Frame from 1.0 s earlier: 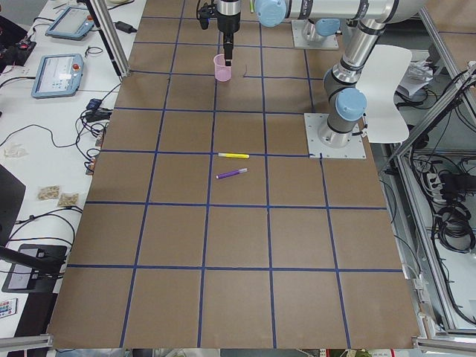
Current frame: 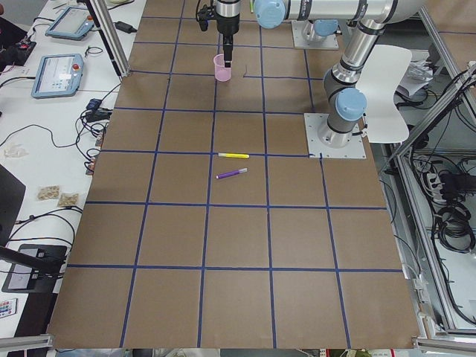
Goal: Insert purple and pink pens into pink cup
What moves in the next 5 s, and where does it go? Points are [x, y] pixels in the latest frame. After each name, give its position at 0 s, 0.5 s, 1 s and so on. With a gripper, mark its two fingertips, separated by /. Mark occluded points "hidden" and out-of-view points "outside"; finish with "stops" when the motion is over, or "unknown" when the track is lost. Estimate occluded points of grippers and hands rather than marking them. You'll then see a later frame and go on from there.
purple pen: [231, 173] [231, 173] [231, 173] [231, 173] [231, 173] [231, 173] [231, 173] [231, 173] [227, 166] [221, 159] [216, 149]
pink pen: hidden hidden hidden hidden hidden [231, 1] [231, 0] [231, 0] [224, 10] [217, 21] [211, 32]
left gripper: [228, 68]/[228, 64] [225, 76]/[225, 72] [222, 113]/[225, 108] [222, 137]/[224, 131] [222, 157]/[223, 151] [222, 178]/[223, 171] [221, 181]/[221, 175] [219, 179]/[220, 176] [214, 172]/[214, 168] [208, 164]/[208, 160] [202, 154]/[203, 150]
right gripper: outside outside outside outside outside [224, 3]/[226, 1] [224, 3]/[226, 0] [223, 2]/[225, 0] [217, 11]/[219, 9] [211, 21]/[213, 18] [206, 31]/[208, 28]

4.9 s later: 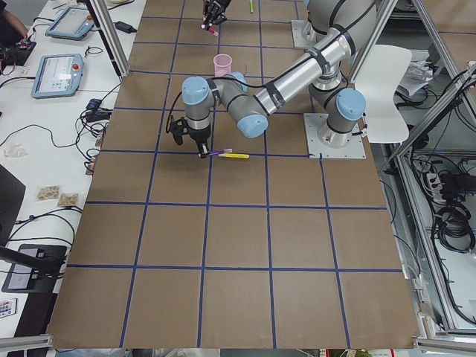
purple pen: [217, 152] [211, 135] [205, 117] [201, 99] [202, 80] [204, 61] [208, 56] [212, 53] [216, 56] [220, 59] [222, 62]
pink pen: [210, 30] [213, 42] [215, 54] [218, 63] [219, 66] [221, 69] stops
left gripper: [203, 158]/[204, 153] [197, 138]/[198, 134] [191, 118]/[192, 114] [187, 99]/[189, 95] [190, 79]/[192, 75] [193, 59]/[194, 56] [197, 53]/[199, 50] [201, 50]/[203, 47] [204, 52]/[207, 48] [208, 53]/[213, 49] [210, 58]/[215, 53]
right gripper: [205, 29]/[207, 26] [207, 39]/[210, 36] [210, 49]/[212, 46] [211, 56]/[214, 53] outside outside outside outside outside outside outside

